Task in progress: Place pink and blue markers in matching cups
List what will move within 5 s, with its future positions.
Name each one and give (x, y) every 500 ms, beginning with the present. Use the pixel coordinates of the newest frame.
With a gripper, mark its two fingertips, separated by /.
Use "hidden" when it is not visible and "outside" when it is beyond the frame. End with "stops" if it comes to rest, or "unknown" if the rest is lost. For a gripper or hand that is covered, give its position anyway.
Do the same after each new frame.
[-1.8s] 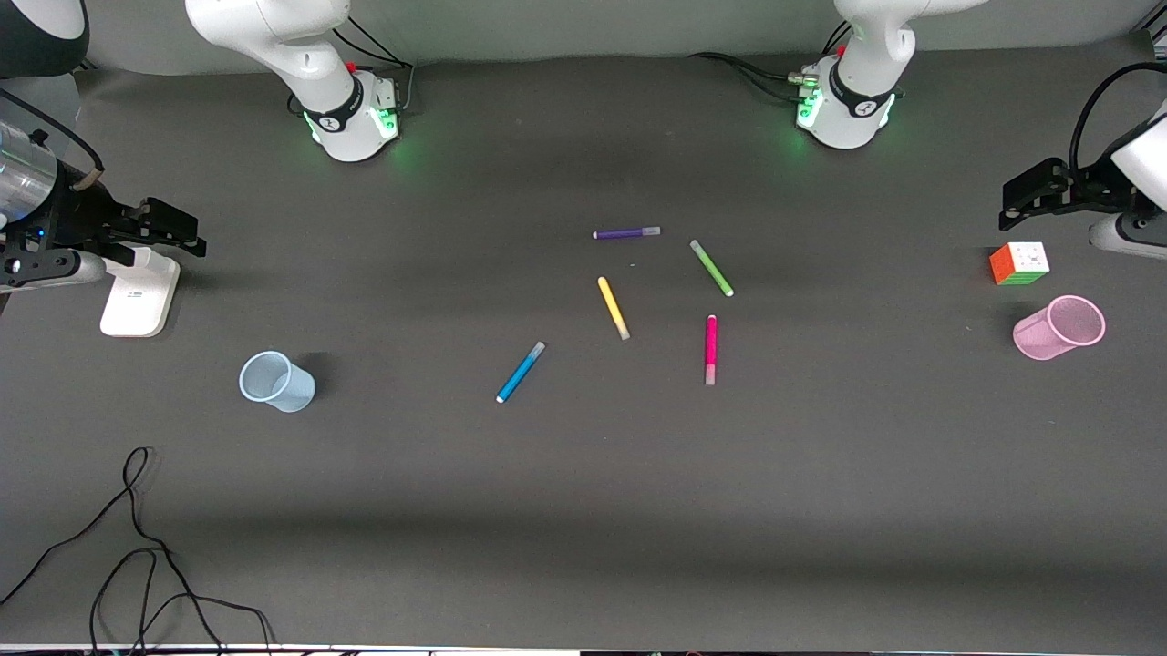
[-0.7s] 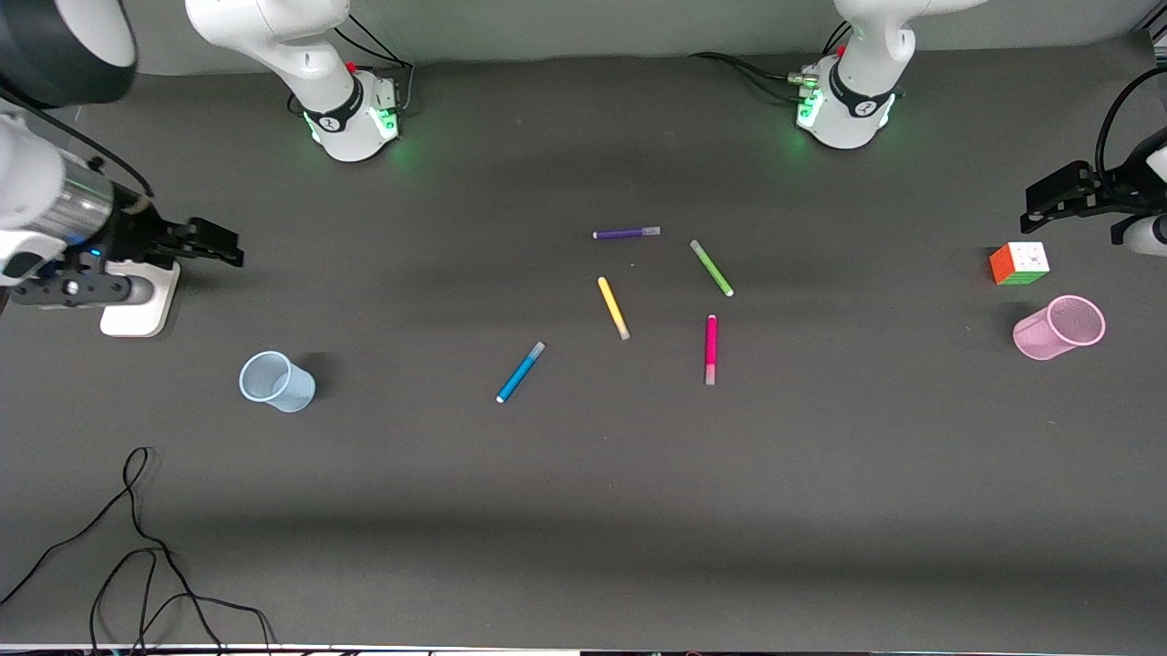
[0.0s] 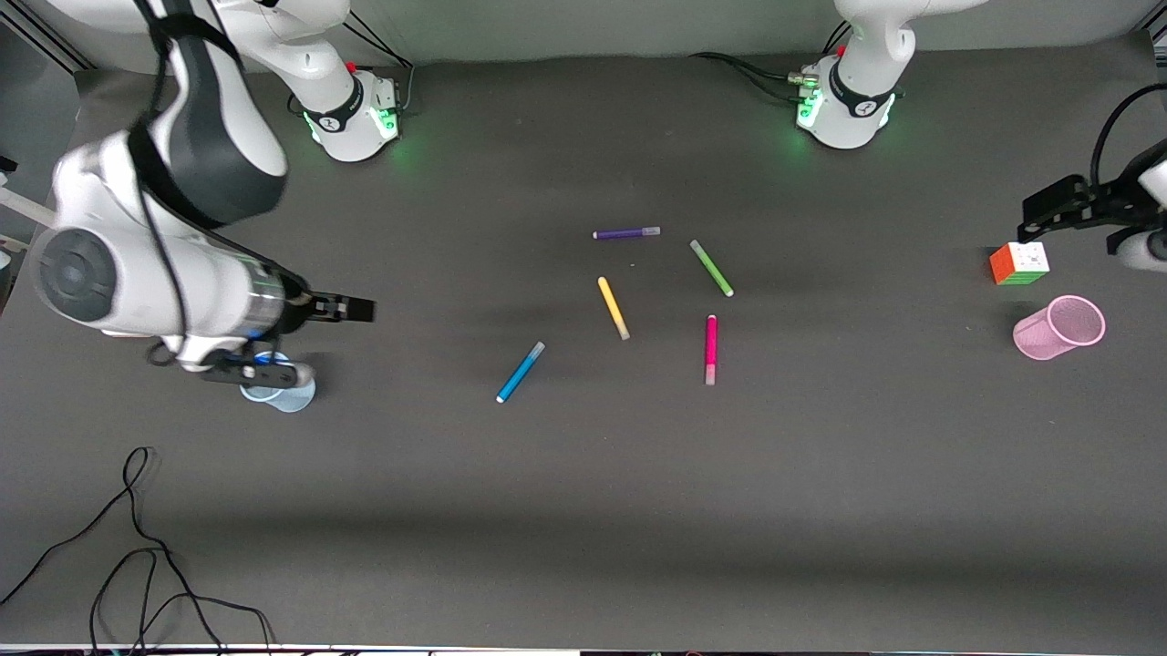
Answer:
blue marker: (520, 372) (520, 372) (520, 372) (520, 372) (520, 372) (520, 372) (520, 372) (487, 379) (374, 388) (274, 377) (228, 374)
robot's left gripper: (1024, 236)/(1107, 246) (981, 266)/(1053, 276) (886, 265)/(956, 275) (770, 296)/(830, 300) (720, 313)/(771, 314) (684, 330)/(727, 331) (687, 345)/(723, 347) (697, 349)/(730, 351) (710, 352)/(719, 353) (720, 357)/(729, 357) (800, 331)/(811, 332)
robot's right gripper: (310, 307)/(368, 312) (380, 315)/(431, 329) (424, 331)/(469, 347) (478, 351)/(517, 370) (498, 360)/(528, 376) (499, 370)/(524, 383) (509, 379)/(516, 383) (472, 389)/(480, 392) (358, 395)/(368, 397) (232, 391)/(242, 391) (202, 381)/(212, 379)

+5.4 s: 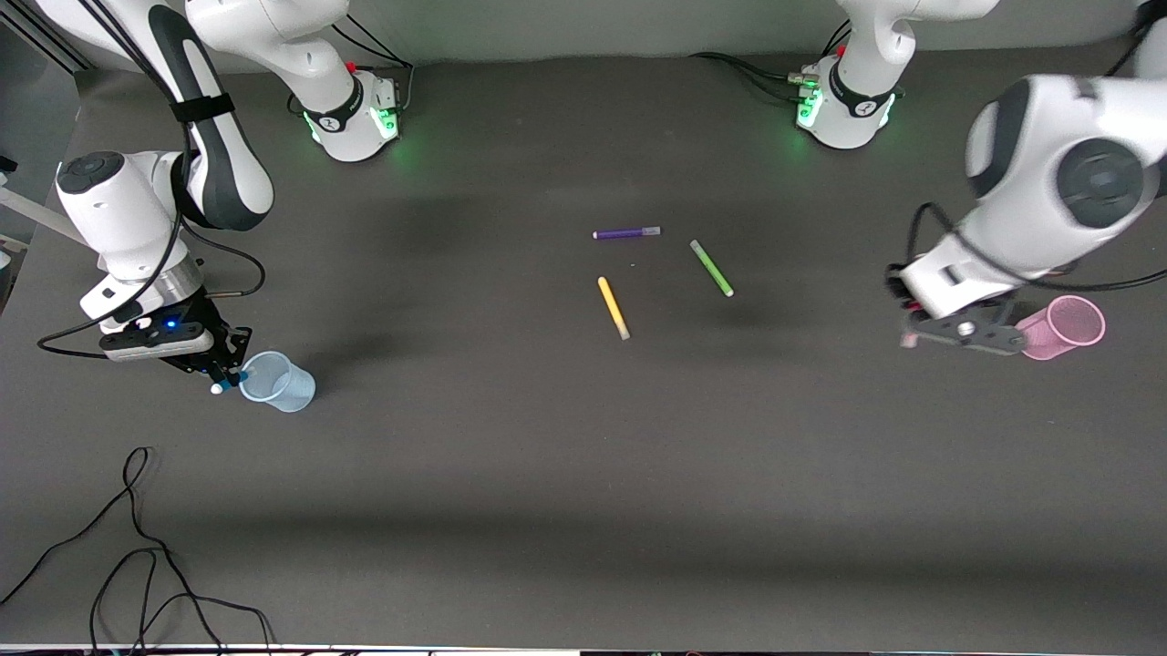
blue marker: (237, 377) (250, 381) (256, 381) (276, 384) stops
pink marker: (914, 315) (1031, 304) (1083, 285) (1087, 295) (1087, 312) (1066, 323) (1054, 328) stops
robot's left gripper: (907, 303)/(920, 305) (1030, 287)/(1042, 293) (1081, 271)/(1089, 280) (1065, 296)/(1070, 305) (1077, 310)/(1082, 320) (1066, 308)/(1072, 318) (1058, 306)/(1063, 315) (1056, 295)/(1075, 331) (1106, 286)/(1139, 338) (1135, 246)/outside (1059, 234)/(1126, 280)
robot's right gripper: (223, 384)/(234, 383) (236, 387)/(246, 386) (240, 387)/(251, 386) (227, 388)/(267, 382) (214, 386)/(270, 377) (201, 386)/(259, 375) (180, 358)/(240, 344) (145, 272)/(209, 256) (126, 223)/(195, 210) (137, 249)/(203, 239) (151, 264)/(216, 256)

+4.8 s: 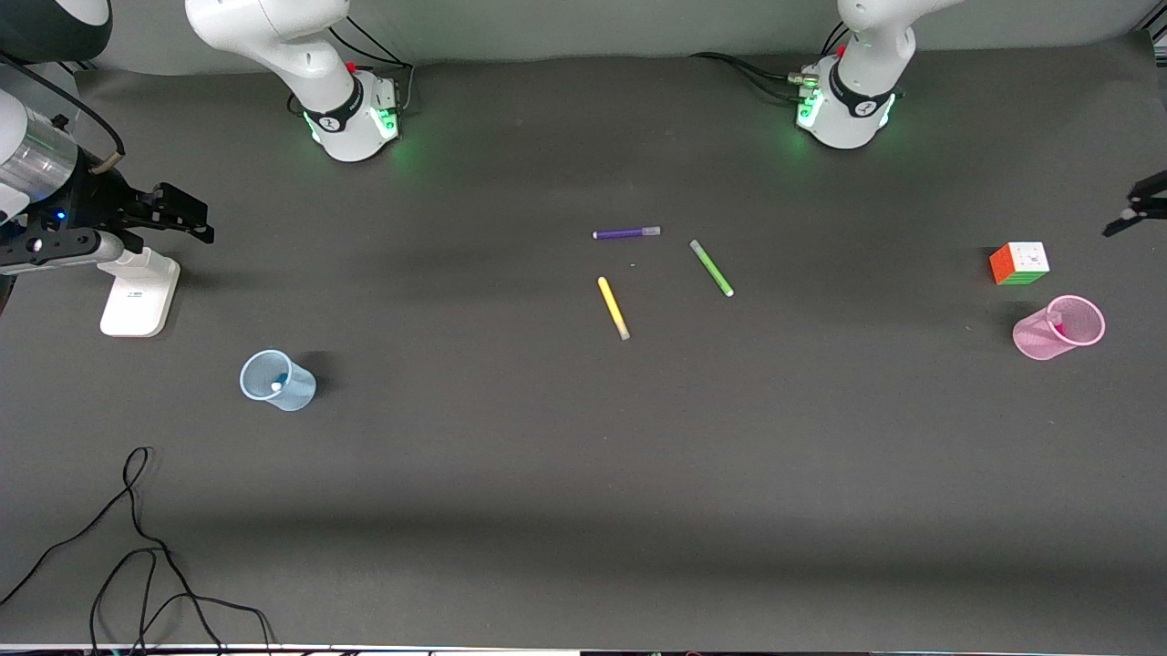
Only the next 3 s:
robot's left gripper: (1105, 234)/(1165, 286) (998, 238)/(1069, 277) (942, 239)/(1016, 261) (944, 246)/(1017, 266) (946, 247)/(1020, 266) (953, 241)/(1027, 259) (948, 241)/(1022, 256)
robot's right gripper: (145, 248)/(210, 238) (154, 272)/(218, 263) stops

